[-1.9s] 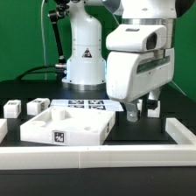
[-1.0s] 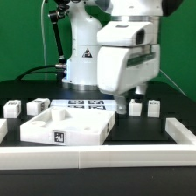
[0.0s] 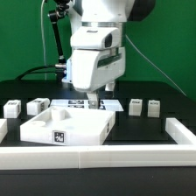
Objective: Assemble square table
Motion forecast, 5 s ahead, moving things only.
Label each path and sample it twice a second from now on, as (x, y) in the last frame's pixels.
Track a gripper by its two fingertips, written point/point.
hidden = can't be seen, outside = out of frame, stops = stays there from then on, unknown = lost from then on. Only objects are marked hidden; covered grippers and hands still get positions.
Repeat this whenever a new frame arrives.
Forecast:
white square tabletop: (70, 125) (70, 125) (70, 125) (70, 125) (67, 126) (66, 126) (78, 127) (93, 129) (108, 131) (126, 133) (137, 135)
gripper: (97, 108)/(108, 100) (87, 109)/(98, 102) (83, 113)/(93, 105) (83, 122)/(91, 114) (86, 119)/(88, 117) (87, 118)/(88, 118) (92, 119)/(92, 118) (96, 119)/(96, 118) (111, 121)/(111, 120) (130, 124)/(129, 123) (138, 125)/(137, 124)

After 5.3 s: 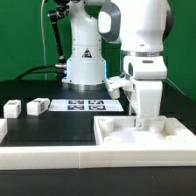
gripper: (138, 127)/(136, 123) (136, 124)/(134, 115) (134, 104)/(133, 97) (131, 104)/(131, 98) (128, 104)/(141, 99) (125, 104)/(146, 99) (132, 102)/(157, 100) (136, 101)/(163, 101) (138, 103)/(165, 102) (139, 103)/(165, 102) (139, 103)/(166, 103)

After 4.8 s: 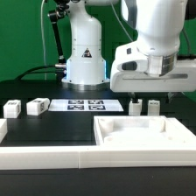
white table leg: (154, 108) (154, 108) (154, 108) (154, 108) (154, 108) (155, 108) (157, 108) (158, 105) (156, 95) (152, 93) (148, 93)
gripper: (139, 103)/(165, 102) (142, 105)/(168, 104) (143, 107)/(169, 106) (145, 110)/(170, 109) (144, 111)/(169, 110) (145, 112)/(170, 111) (150, 112)/(164, 111) (152, 111)/(163, 111) (149, 94)/(161, 93) (146, 100)/(158, 98) (142, 89)/(155, 88)

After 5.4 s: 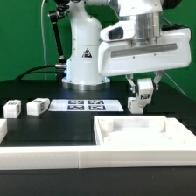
white table leg: (145, 92) (145, 87) (147, 89) (150, 89) (157, 89) (158, 101) (159, 106) (166, 107) (171, 107) (174, 110) (177, 114)
gripper: (139, 92)/(152, 90) (139, 82)/(153, 81) (141, 84)/(155, 82) (142, 84)/(156, 83) (150, 83)/(165, 81) (149, 92)/(164, 91) (151, 99)/(166, 98) (160, 101)/(175, 99) (164, 100)/(179, 98) (168, 103)/(184, 101) (170, 108)/(185, 106)

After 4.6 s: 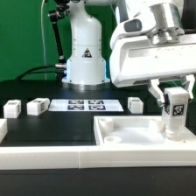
white table leg: (175, 111) (177, 115) (178, 118) stops
gripper: (168, 104)/(183, 102) (170, 108)/(186, 106) (171, 110)/(187, 108) (169, 114)/(185, 112) (170, 114)/(185, 112) (161, 117)/(192, 113) (161, 114)/(194, 110) (163, 104)/outside (165, 108)/outside (164, 111)/outside (166, 111)/outside

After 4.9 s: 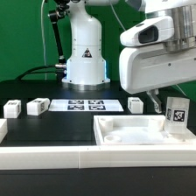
gripper: (164, 111)/outside (168, 111)/outside (173, 109)/(189, 105) (169, 109)/(186, 105) (167, 109)/(185, 107) (168, 109)/(184, 109) (170, 108)/(184, 109) (167, 106)/(194, 107) (169, 105)/outside (169, 107)/outside (170, 112)/outside

